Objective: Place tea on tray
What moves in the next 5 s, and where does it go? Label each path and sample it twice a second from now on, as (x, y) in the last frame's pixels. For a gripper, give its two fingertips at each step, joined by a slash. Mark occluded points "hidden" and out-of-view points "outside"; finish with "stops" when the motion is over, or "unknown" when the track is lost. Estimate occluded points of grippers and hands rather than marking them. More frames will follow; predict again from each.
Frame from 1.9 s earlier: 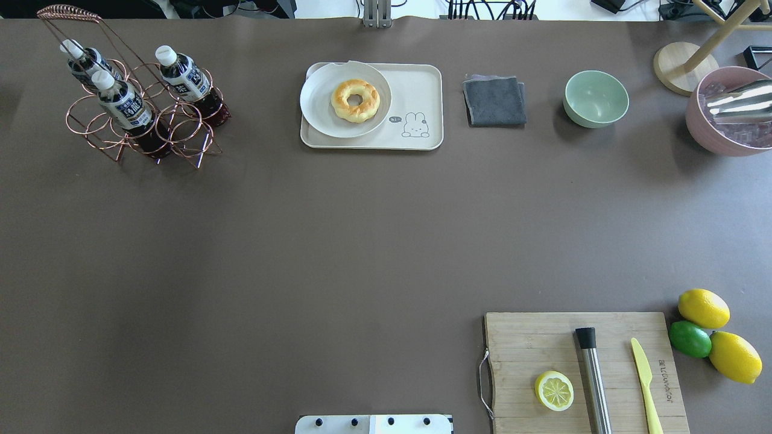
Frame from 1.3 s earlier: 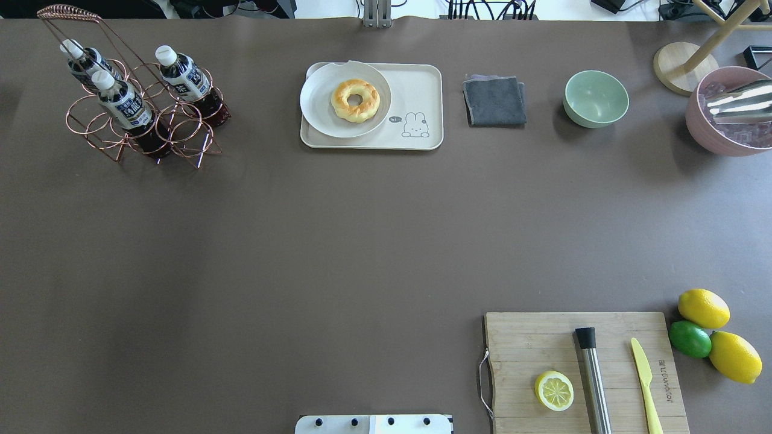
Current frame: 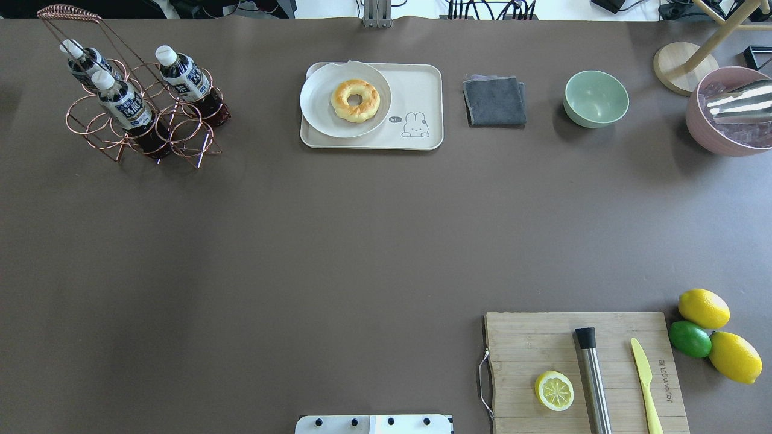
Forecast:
robot's left gripper: outside outside outside outside outside outside outside outside/(32, 87) (53, 89)/(101, 95) (81, 84)/(125, 91) (87, 84)/(125, 91)

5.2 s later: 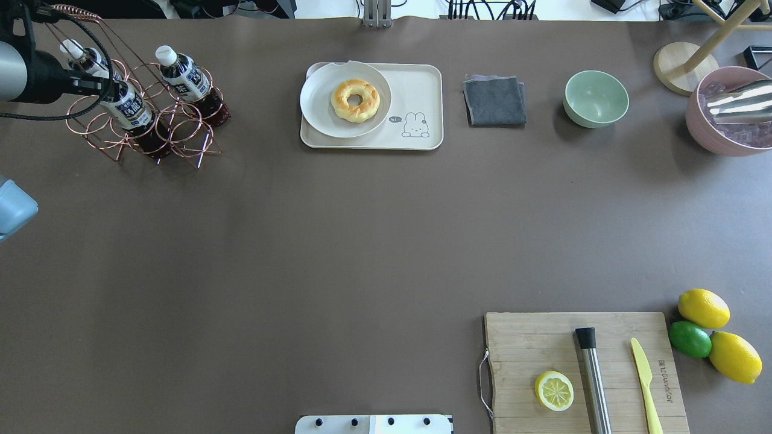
tea bottle with white cap: (133, 117) (132, 116) (130, 111) (124, 102) (118, 94) (174, 113) (300, 162) (365, 185) (375, 201) (376, 208) (376, 214)
robot's left gripper: (93, 85)/(121, 90) (99, 85)/(116, 88) (95, 76)/(112, 79) (67, 46)/(86, 50) (21, 22)/(42, 25) (132, 71)/(154, 74) (279, 127)/(300, 133) (358, 155)/(376, 164) (366, 171)/(383, 180) (369, 179)/(385, 188) (368, 183)/(384, 192)

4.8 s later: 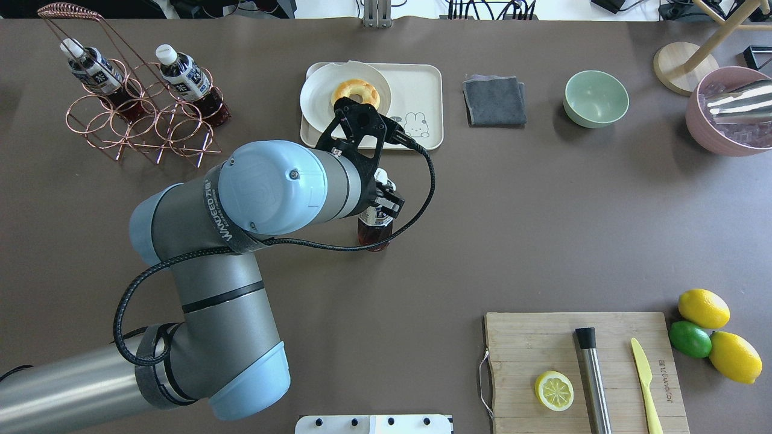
tea bottle with white cap: (376, 212) (376, 217) (376, 222) stops
robot's left gripper: (368, 182)/(384, 191) (368, 186)/(385, 195) (369, 191)/(385, 200) (353, 184)/(395, 206) (330, 167)/(377, 187) (228, 116)/(275, 129) (114, 94)/(159, 114) (52, 95)/(96, 118) (49, 99)/(91, 121) (46, 101)/(88, 124) (44, 103)/(86, 125)
robot's right gripper: outside outside outside outside outside (712, 156)/(750, 146) (570, 161)/(615, 159) (439, 184)/(493, 185) (355, 198)/(412, 202) (332, 198)/(384, 201) (345, 203)/(380, 205)

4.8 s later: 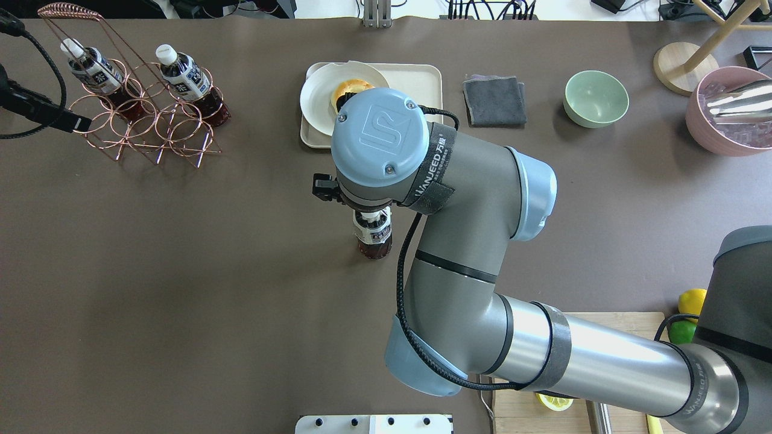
tea bottle with white cap: (373, 227) (375, 224) (381, 207) (388, 188) (408, 137) (417, 96) (423, 71) (422, 73) (419, 77) stops
robot's left gripper: (45, 103)/(86, 125) (44, 103)/(86, 126) (45, 102)/(87, 124) (44, 112)/(85, 133) (20, 139)/(58, 160) outside/(25, 167) outside/(24, 166) outside/(26, 163) stops
robot's right gripper: (341, 202)/(378, 204) (350, 205)/(383, 207) (361, 206)/(381, 208) (370, 176)/(390, 178) (393, 102)/(413, 103) (407, 41)/(426, 41) (415, 38)/(432, 39) (411, 41)/(428, 41) (409, 46)/(426, 46) stops

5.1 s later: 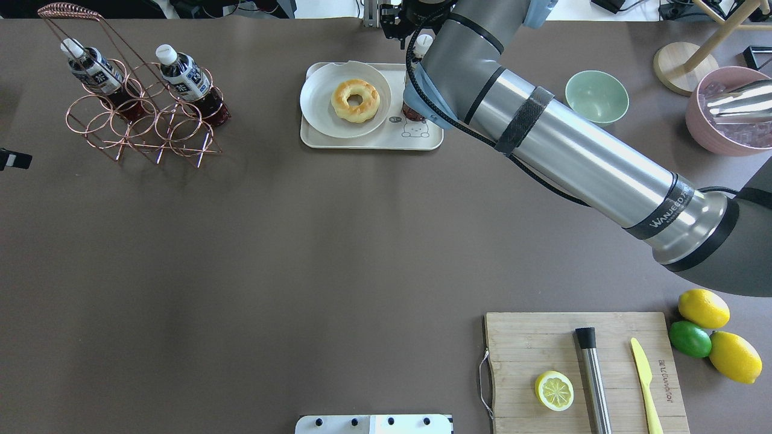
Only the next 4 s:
robot's left gripper: outside/(28, 162) outside/(14, 156) outside outside outside outside outside outside outside
robot's right gripper: (401, 49)/(428, 49) (395, 30)/(446, 33) (519, 46)/(571, 48) (675, 99)/(724, 94) outside outside outside outside outside

